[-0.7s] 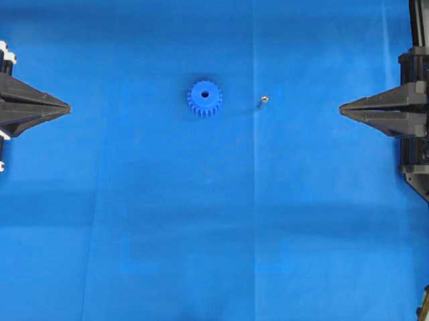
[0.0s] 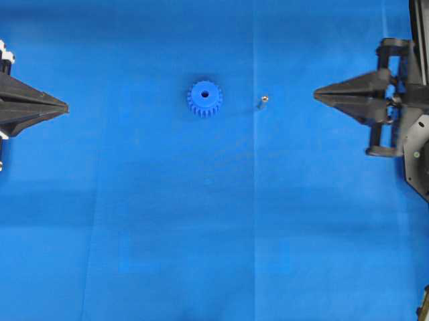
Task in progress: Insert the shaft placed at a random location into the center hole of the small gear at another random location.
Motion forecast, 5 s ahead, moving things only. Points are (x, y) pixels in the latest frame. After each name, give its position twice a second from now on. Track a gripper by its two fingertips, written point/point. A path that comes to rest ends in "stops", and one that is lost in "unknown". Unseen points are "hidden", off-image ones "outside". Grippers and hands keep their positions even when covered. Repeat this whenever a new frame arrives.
small metal shaft: (263, 102) (263, 102) (263, 102) (264, 101) (264, 99) (263, 95) (262, 89) (218, 81) (209, 83) (203, 86) (204, 91)
robot's right gripper: (321, 95)/(321, 89) (276, 101)/(287, 68) (263, 103)/(276, 74) (262, 101)/(271, 79) (263, 96)/(264, 92) (261, 90)/(263, 86) (261, 87)/(262, 83) (214, 75)/(216, 72) (199, 73)/(200, 69) (199, 83)/(201, 80) (200, 87)/(201, 84)

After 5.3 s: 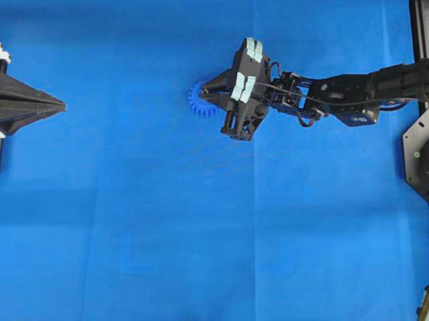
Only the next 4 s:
robot's right gripper: (201, 89)/(203, 86) (201, 90)/(203, 86) (195, 106)/(208, 73) (196, 92)/(210, 56) (200, 87)/(213, 50) (238, 95)/(250, 57) (269, 98)/(280, 59) stops

